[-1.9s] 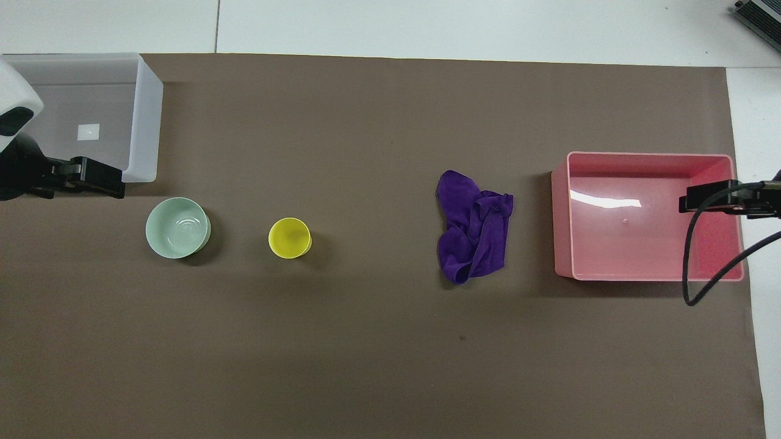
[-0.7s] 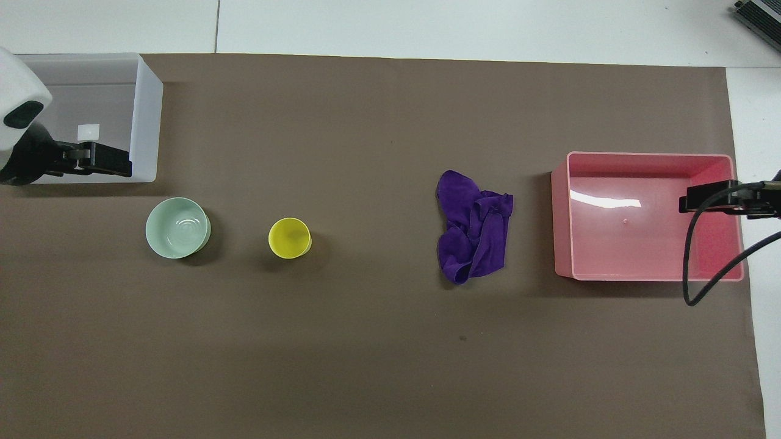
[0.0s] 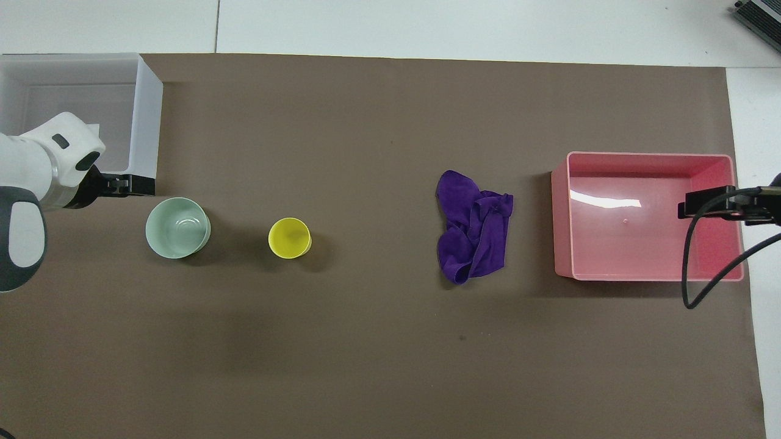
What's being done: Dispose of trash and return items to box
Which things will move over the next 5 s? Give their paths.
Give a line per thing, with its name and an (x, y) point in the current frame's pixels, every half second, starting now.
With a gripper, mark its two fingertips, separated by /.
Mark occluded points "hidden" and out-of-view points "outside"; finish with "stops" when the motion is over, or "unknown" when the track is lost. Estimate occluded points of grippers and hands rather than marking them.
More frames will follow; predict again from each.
pale green bowl: (178, 228) (178, 228) (178, 228) (184, 221) (167, 188) (120, 137) (77, 99) (60, 97) (65, 113) (77, 126) (79, 129)
purple cloth: (473, 227) (473, 227) (473, 227) (473, 227) (473, 227) (473, 227) (473, 227) (476, 222) (508, 210) (579, 206) (622, 216)
robot's left gripper: (150, 187)/(100, 188) (165, 201)/(118, 202) (175, 215)/(132, 216) (168, 221)/(161, 222) (146, 193)/(144, 193) (91, 131)/(89, 131) (36, 88)/(34, 89) (34, 98)/(32, 98) (37, 111)/(34, 111) (53, 123)/(47, 123) (58, 111)/(12, 109)
robot's right gripper: (746, 217)/(683, 211) (741, 218)/(679, 213) (721, 218)/(659, 215) (599, 182)/(544, 181) (516, 179)/(470, 183) (492, 197)/(449, 201) (484, 210)/(458, 212) (482, 207)/(478, 208) (520, 197)/(516, 197) (623, 179)/(618, 179) (649, 198)/(645, 197)

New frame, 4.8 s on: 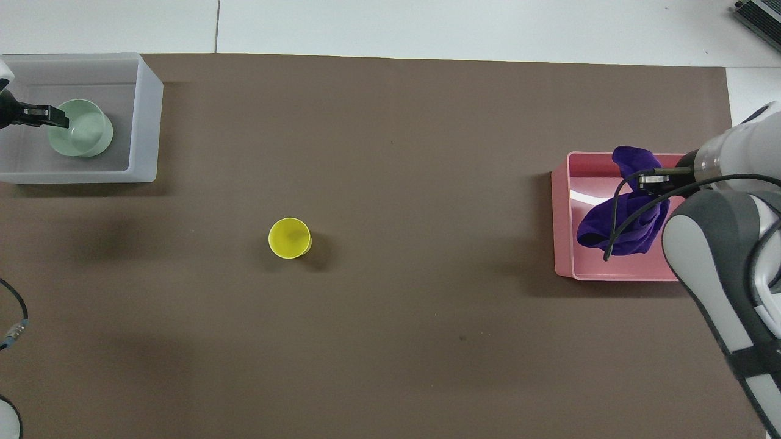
yellow cup: (289, 238) (289, 238) (289, 238) (289, 238) (289, 238) (289, 238) (280, 226) (222, 186) (146, 143) (80, 113) (55, 110)
purple cloth: (626, 210) (618, 225) (614, 233) (613, 228) stops
robot's left gripper: (62, 120)/(34, 120) (60, 97)/(8, 90) (130, 140)/(77, 129) (240, 185)/(190, 176) (281, 218)/(235, 209) (278, 234)/(258, 230) (271, 229)/(269, 228) (206, 180)/(204, 179) (121, 140)/(119, 140) (48, 113)/(46, 113) (26, 113)/(24, 114)
robot's right gripper: (652, 190)/(648, 190) (641, 207)/(637, 206) (635, 217)/(631, 217) (649, 219)/(633, 217) (675, 198)/(623, 195) (723, 209)/(661, 202) (743, 232)/(679, 223) (750, 228)/(685, 219) stops

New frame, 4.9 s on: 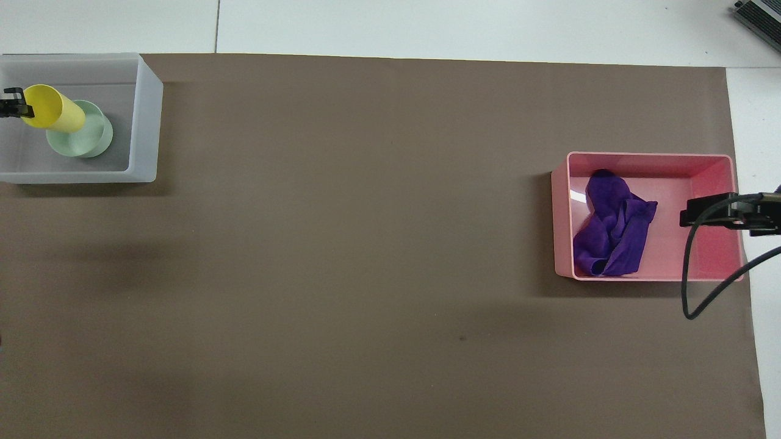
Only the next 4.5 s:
yellow cup: (54, 109) (63, 119) (71, 127) (70, 129) (70, 129) hidden (70, 129) stops
robot's left gripper: (26, 110)/(24, 110) (37, 119)/(35, 120) (48, 123)/(34, 126) (65, 104)/(17, 109) (162, 135)/(110, 127) (172, 183)/(112, 174) (146, 195)/(81, 184) (151, 202)/(88, 192) (130, 194)/(64, 186) (110, 197)/(41, 189)

